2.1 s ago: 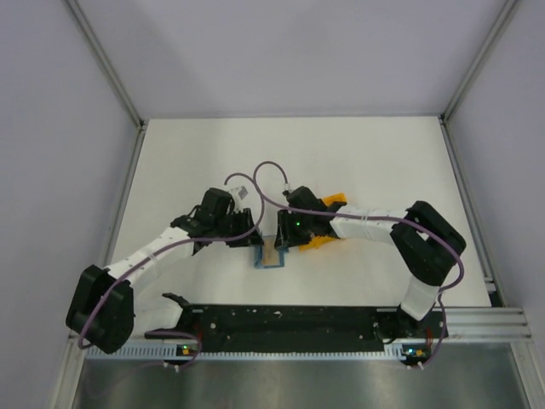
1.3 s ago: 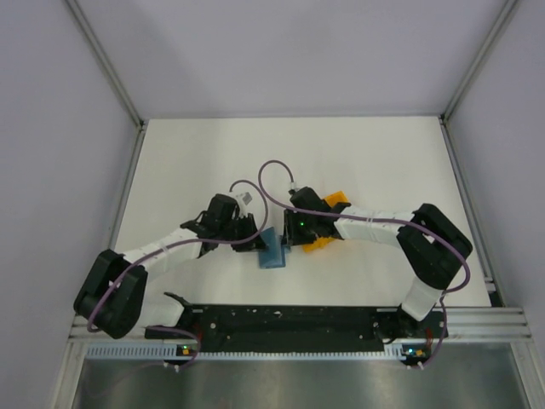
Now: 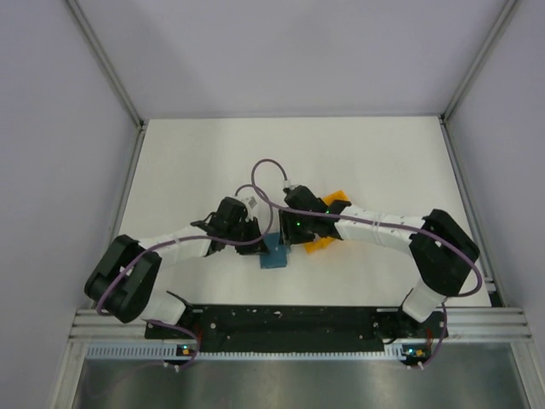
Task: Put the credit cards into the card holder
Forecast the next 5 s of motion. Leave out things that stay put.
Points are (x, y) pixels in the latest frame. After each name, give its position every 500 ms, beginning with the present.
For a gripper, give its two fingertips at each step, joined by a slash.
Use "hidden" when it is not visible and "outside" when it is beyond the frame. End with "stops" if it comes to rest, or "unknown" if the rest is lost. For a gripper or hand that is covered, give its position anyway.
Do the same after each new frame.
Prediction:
robot's right gripper: (281, 243)/(290, 241) (280, 241)/(289, 239) (281, 242)/(289, 241) (287, 243)/(289, 242) (288, 242)/(288, 242) (280, 241)/(280, 241) (277, 244)/(277, 244) (274, 244)/(274, 244) (274, 245)/(274, 245) (270, 243)/(274, 243) (273, 238)/(279, 237)

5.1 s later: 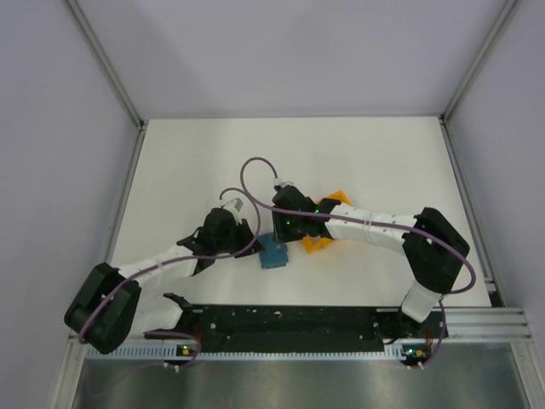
robot's left gripper: (262, 248)/(263, 247) (237, 247)/(243, 244) (224, 248)/(246, 238) (222, 246)/(245, 236) (221, 247)/(243, 236) (221, 247)/(243, 236) (224, 245)/(246, 236) (241, 245)/(256, 242) (249, 251)/(259, 250) (256, 251)/(260, 250) (257, 250)/(260, 249)
robot's right gripper: (275, 239)/(281, 238) (273, 241)/(288, 237) (277, 238)/(290, 235) (271, 238)/(282, 236) (274, 244)/(282, 242) (278, 243)/(280, 243) (281, 242)/(281, 242) (278, 241)/(278, 241) stops

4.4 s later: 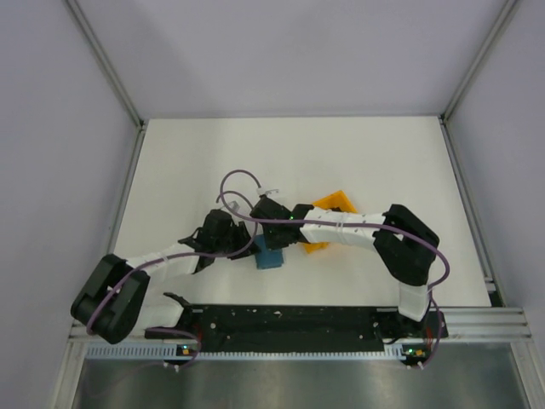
robot's right gripper: (271, 244)/(271, 244) (273, 245)/(273, 245) (270, 239)/(281, 236) (271, 247)/(280, 245) (274, 246)/(279, 245) (277, 245)/(277, 245) stops

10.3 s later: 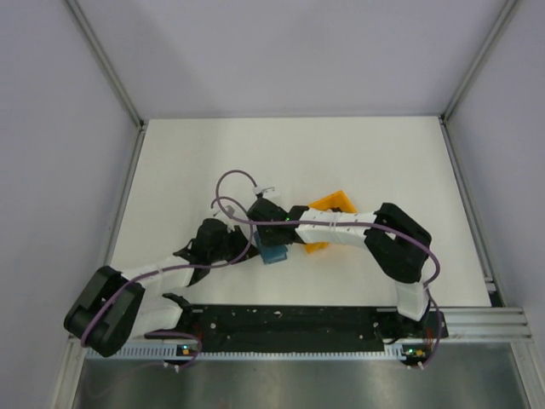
robot's left gripper: (258, 251)/(259, 251) (258, 251)/(259, 250) (258, 250)/(260, 249) (259, 248)/(261, 248) (259, 249)/(261, 248) (263, 243)/(265, 243) stops
robot's right gripper: (266, 240)/(275, 238) (274, 236)/(283, 234) (276, 233)/(285, 230) (283, 235)/(287, 234) stops

